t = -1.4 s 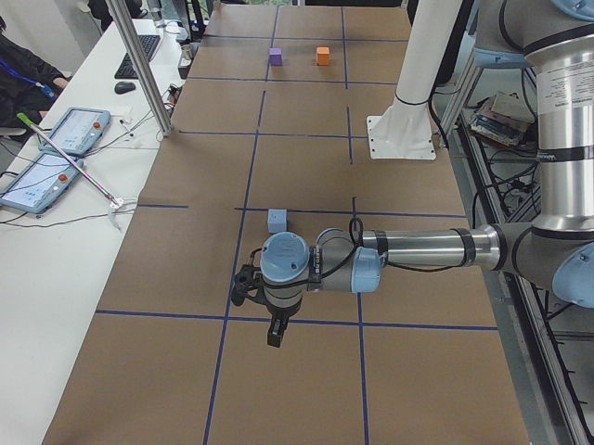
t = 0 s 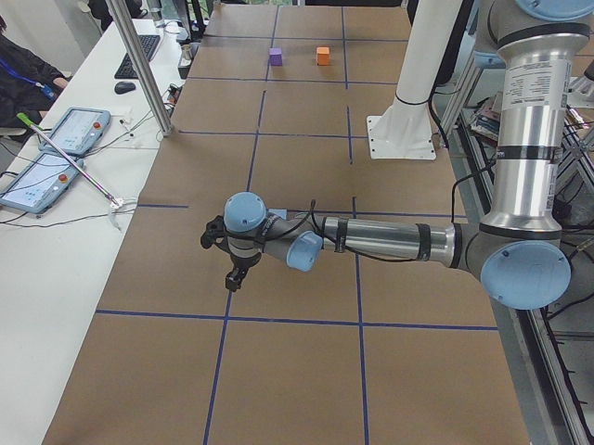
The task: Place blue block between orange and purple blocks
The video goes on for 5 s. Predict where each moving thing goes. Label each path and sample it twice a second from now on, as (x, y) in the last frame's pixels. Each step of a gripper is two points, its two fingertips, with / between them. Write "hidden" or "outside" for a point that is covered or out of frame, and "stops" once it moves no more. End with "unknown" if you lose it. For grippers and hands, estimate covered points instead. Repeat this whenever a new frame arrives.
light blue block: (277, 221) (277, 221) (277, 221) (277, 221) (276, 207) (275, 161) (284, 139) (291, 133) stops
left gripper: (231, 291)/(237, 285) (250, 263)/(255, 255) (268, 235)/(272, 225) (277, 229)/(277, 216) (279, 218)/(275, 204) (278, 171)/(274, 157) (286, 148)/(283, 135) (292, 141)/(290, 129) (288, 140)/(287, 129) (275, 142)/(275, 134) (259, 189)/(263, 181)

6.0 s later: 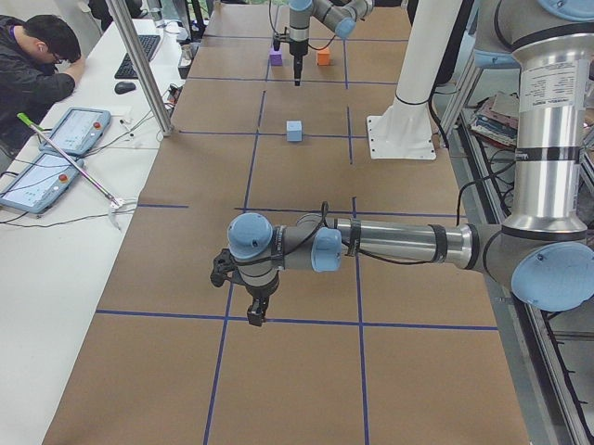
light blue block: (294, 131) (294, 131) (294, 130) (293, 130) (292, 129) (284, 92) (289, 74) (295, 58) (300, 47) (300, 51) (300, 55)
right gripper: (297, 86)/(298, 80) (292, 118)/(293, 111) (291, 126)/(293, 118) (291, 131)/(293, 121) (291, 135)/(293, 124) (283, 99)/(284, 88) (288, 80)/(289, 70) (295, 64)/(295, 54) (299, 48)/(299, 39) (298, 32)/(298, 25) (296, 17)/(296, 11)

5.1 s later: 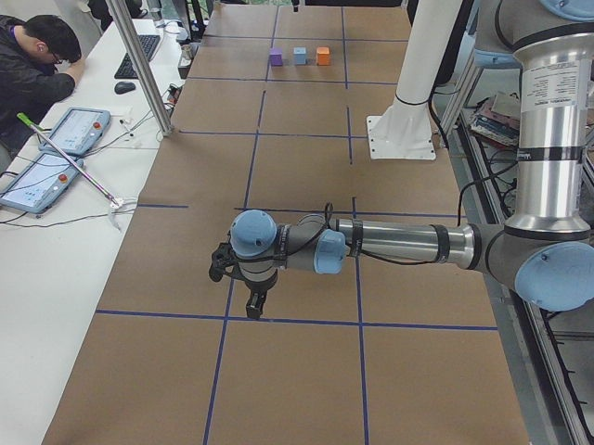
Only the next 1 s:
left gripper: (253, 319)/(258, 311) (260, 326)/(265, 318) (267, 333)/(271, 324)

